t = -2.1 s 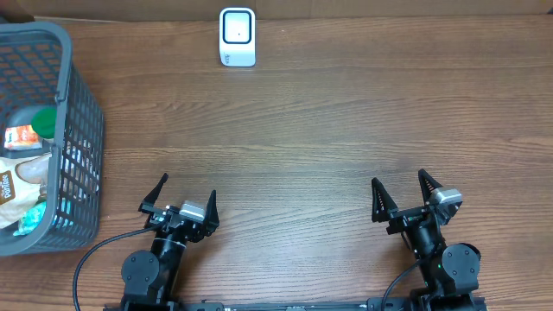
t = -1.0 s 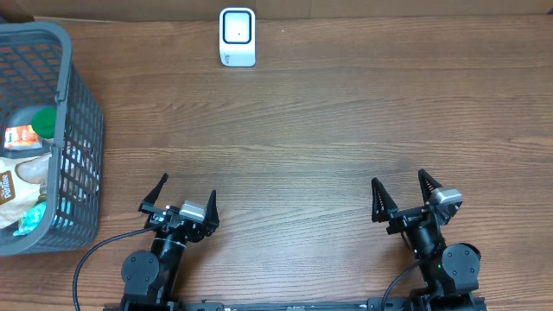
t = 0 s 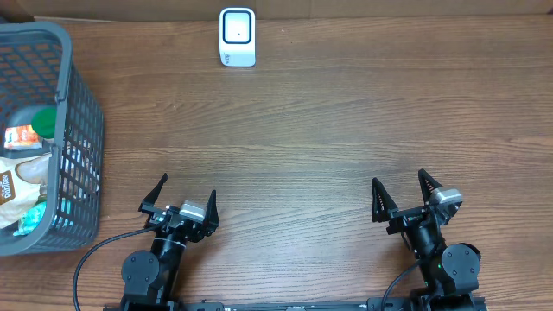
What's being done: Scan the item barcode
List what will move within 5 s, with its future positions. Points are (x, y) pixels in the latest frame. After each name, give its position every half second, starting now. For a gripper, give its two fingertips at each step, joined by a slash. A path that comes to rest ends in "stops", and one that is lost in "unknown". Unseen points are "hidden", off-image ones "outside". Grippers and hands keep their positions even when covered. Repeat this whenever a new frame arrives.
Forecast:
robot's left gripper: (167, 175)/(212, 191) (167, 175)/(212, 191) (167, 175)/(212, 191) (167, 175)/(212, 191) (165, 176)/(211, 189) (157, 158)/(206, 169) (167, 118)/(216, 129) (181, 110)/(227, 119) (64, 64)/(117, 45) outside/(25, 81) (7, 134)/(45, 104)

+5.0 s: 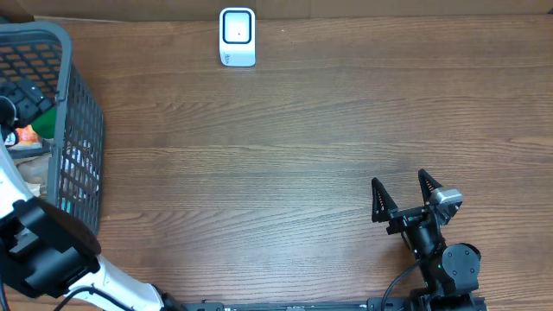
small jar with green lid: (48, 124) (48, 124) (48, 124) (48, 124) (48, 124) (43, 116) (29, 98) (55, 85) (104, 77) (163, 99) (227, 127)
robot's left gripper: (7, 134)/(45, 104) (31, 138)/(67, 114) (37, 136)/(73, 113) (38, 130)/(72, 108) (46, 128)/(69, 113) (35, 121)/(58, 104) (9, 99)/(32, 79) outside/(10, 43) (67, 63)/(101, 47) (147, 88)/(179, 81) (223, 117)/(250, 116)

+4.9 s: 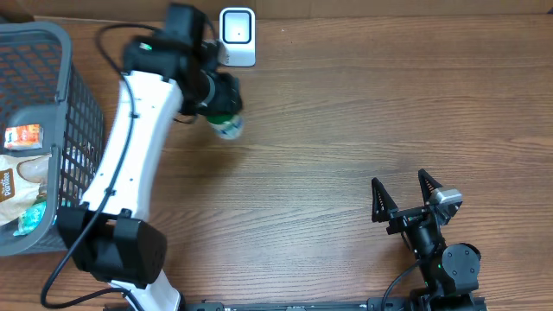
small jar with green lid: (225, 122) (236, 146) stops
robot's left gripper: (214, 109)/(241, 107) (226, 136)/(251, 135) (226, 139)/(251, 136) (215, 139)/(254, 135) (169, 81)/(218, 70) outside/(42, 86) outside/(29, 135) (38, 210)/(62, 169) (37, 223)/(59, 183) (36, 223)/(63, 192) (50, 222)/(63, 212)

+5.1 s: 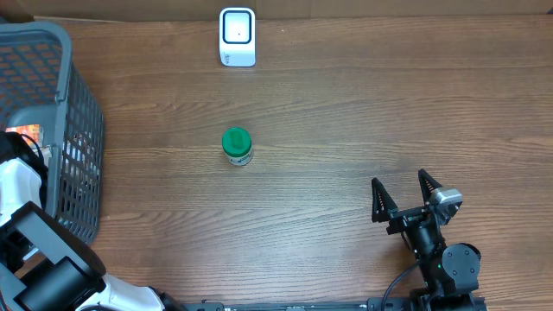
small teal tissue pack: hidden hidden hidden hidden (290, 119) (298, 134) (306, 149) stops
robot's left gripper: (52, 221)/(60, 215) (40, 180)/(41, 180) (63, 80)/(63, 79) (211, 77)/(211, 77) (282, 119)/(283, 119) (301, 142)/(305, 144) (294, 136)/(314, 142) (234, 73)/(262, 76) (47, 79)/(90, 60) outside/(24, 104) (18, 168)/(43, 135)

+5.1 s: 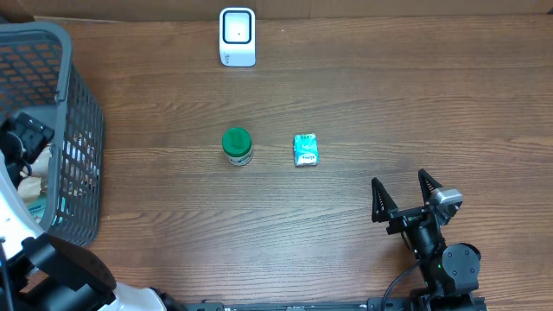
beige and brown snack pouch: (26, 177) (26, 177) (26, 177) (26, 176) (26, 175) (25, 156) (40, 110) (97, 80) (162, 111) (181, 136) (189, 137)
robot's left gripper: (22, 180)/(48, 142) (41, 200)/(63, 162) (36, 198)/(56, 158) (42, 197)/(61, 158) (47, 185)/(57, 164) (49, 174)/(53, 164) outside (110, 86)/(122, 82) (170, 131)/(180, 131) (178, 147)/(187, 148) (187, 141)/(195, 143)

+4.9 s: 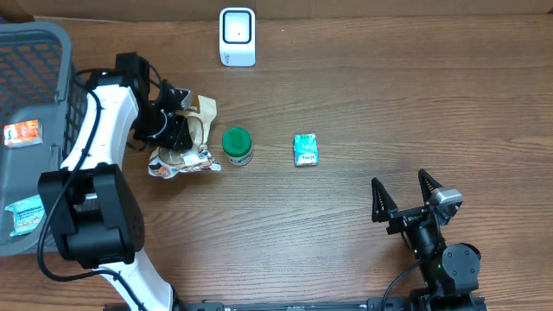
small jar with green lid: (238, 146) (255, 145) (273, 143) (283, 143) stops
beige and brown snack pouch: (183, 136) (211, 138) (238, 140) (253, 141) stops
robot's left gripper: (181, 142)/(190, 144) (207, 150)/(215, 152) (242, 145)/(251, 148) (250, 147)/(259, 149) (234, 148)/(268, 156) (212, 119)/(250, 121) (191, 93)/(235, 94) (152, 49)/(199, 46) outside/(6, 77) outside/(16, 155) (28, 206)/(59, 178)

